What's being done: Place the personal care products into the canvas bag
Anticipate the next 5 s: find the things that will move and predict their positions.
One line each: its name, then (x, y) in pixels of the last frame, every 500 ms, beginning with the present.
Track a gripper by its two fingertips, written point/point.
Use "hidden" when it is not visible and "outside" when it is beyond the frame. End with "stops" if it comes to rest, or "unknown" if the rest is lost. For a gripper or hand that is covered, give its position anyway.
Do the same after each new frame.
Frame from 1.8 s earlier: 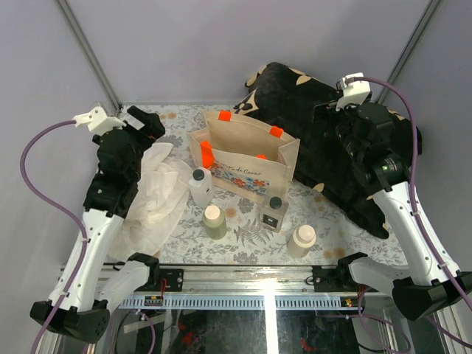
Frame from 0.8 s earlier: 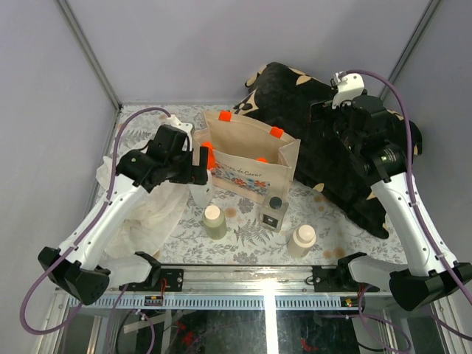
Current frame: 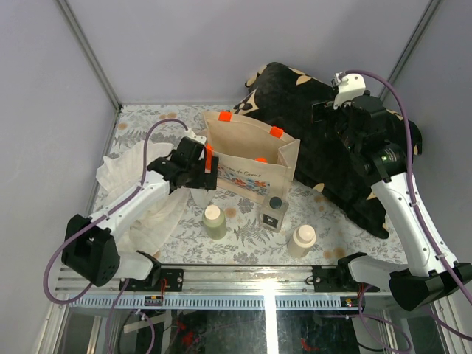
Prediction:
white bottle with dark cap: (201, 187) (204, 185) (217, 164) (230, 143) (237, 129) hidden hidden hidden hidden hidden (204, 148)
canvas bag with orange handles: (245, 158) (245, 158) (245, 158) (245, 158) (245, 158) (245, 158) (234, 154) (232, 153) stops
robot's left gripper: (189, 182)/(215, 185) (199, 184)/(210, 185) (189, 152)/(202, 154) (203, 122)/(216, 124) (231, 129)/(242, 131) (218, 145)/(229, 148) (200, 147)/(210, 149) (197, 136)/(221, 141) (182, 95)/(212, 101) (254, 152)/(273, 173) (260, 188)/(274, 213)
robot's right gripper: (312, 118)/(343, 111) (314, 117)/(344, 110) (308, 119)/(336, 112) (307, 119)/(334, 113) (309, 121)/(336, 115) (307, 124)/(334, 118) (307, 124)/(333, 118) (308, 124)/(335, 118) (288, 143)/(309, 134) (293, 145)/(317, 139) (272, 125)/(295, 118)

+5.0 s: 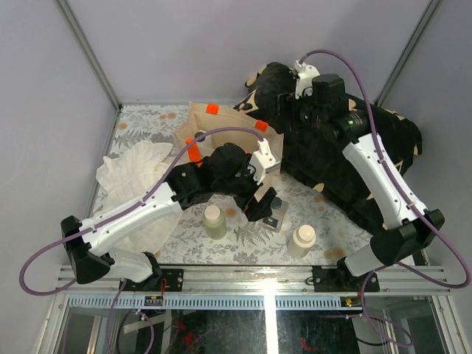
clear square bottle with black label: (273, 214) (273, 214) (273, 214) (273, 214) (273, 214) (273, 214) (273, 214) (273, 214) (257, 183) (236, 152) (219, 129)
robot's left gripper: (259, 190)/(273, 215) (253, 194)/(267, 218) (255, 193)/(268, 218) (266, 186)/(277, 211) (271, 189)/(280, 216) (281, 200)/(288, 227) (274, 202)/(280, 227) (274, 208)/(278, 219) (254, 178)/(262, 188) (224, 136)/(235, 145) (202, 113)/(216, 119)
robot's right gripper: (270, 123)/(293, 116) (253, 138)/(276, 132) (271, 147)/(296, 139) (282, 153)/(307, 144) stops

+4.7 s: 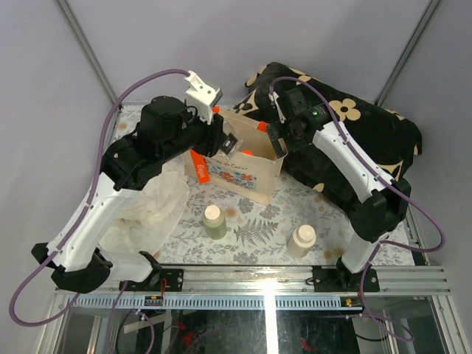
clear square bottle with black label: (226, 140) (215, 120) (225, 143) hidden hidden hidden (216, 150) hidden (216, 150) stops
robot's left gripper: (213, 126)/(225, 134) (203, 109)/(216, 114) (217, 136)/(228, 140) (220, 148)/(230, 152) (212, 141)/(223, 144) (208, 118)/(233, 125) (196, 110)/(225, 120) (208, 186)/(233, 199) (199, 205)/(225, 214) (203, 210)/(230, 219) (203, 216)/(229, 224)

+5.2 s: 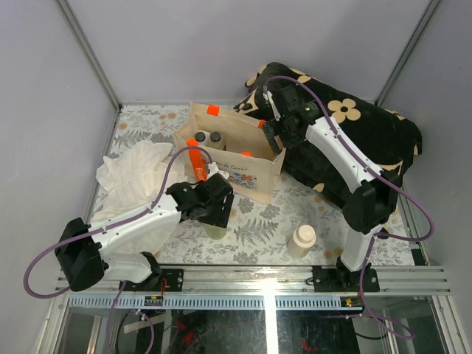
green bottle with cream cap: (215, 223) (219, 195) (225, 163) (230, 131) (239, 132) (247, 140) (242, 150) hidden hidden (235, 158) (235, 158)
robot's left gripper: (207, 219)/(224, 223) (220, 207)/(237, 215) (231, 151)/(248, 164) (214, 124)/(233, 137) (228, 119)/(244, 131) (237, 133)/(251, 144) (229, 139)/(243, 149) (229, 148)/(242, 158) (227, 138)/(247, 152) (232, 118)/(254, 131) (227, 119)/(249, 132)
robot's right gripper: (278, 151)/(302, 140) (279, 150)/(303, 139) (280, 148)/(304, 137) (280, 148)/(305, 137) (282, 147)/(307, 136) (283, 148)/(308, 138) (283, 150)/(308, 141) (283, 149)/(309, 141) (283, 149)/(309, 141) (301, 140)/(332, 133) (296, 194)/(323, 190)

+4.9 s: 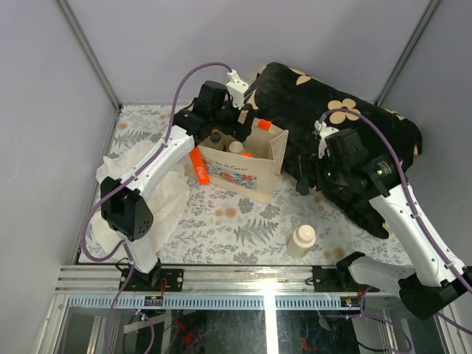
cream bottle: (302, 241) (302, 241) (302, 241) (302, 241) (291, 226) (281, 209) (270, 192) (261, 159) (261, 134) (265, 150) hidden
robot's left gripper: (228, 118)/(250, 131) (224, 117)/(247, 129) (222, 114)/(245, 127) (221, 114)/(244, 127) (219, 113)/(242, 126) (218, 113)/(242, 125) (204, 112)/(229, 122) (188, 110)/(215, 118) (182, 109)/(209, 116) stops
robot's right gripper: (297, 187)/(324, 183) (289, 217)/(314, 211) (288, 237)/(313, 229) (288, 239)/(314, 232) (291, 241)/(315, 236) (287, 225)/(308, 219) (260, 193)/(278, 183) (237, 147)/(256, 135) (255, 133)/(274, 126) (256, 152)/(275, 145) (258, 165)/(275, 158)

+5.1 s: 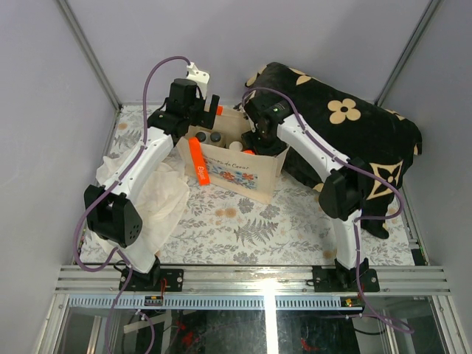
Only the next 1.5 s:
robot's left gripper: (182, 109)/(209, 116) (182, 109)/(209, 116) (184, 102)/(212, 106) (171, 94)/(201, 96)
robot's right gripper: (257, 165)/(275, 158) (253, 159)/(277, 149) (253, 124)/(280, 114) (278, 86)/(305, 80)

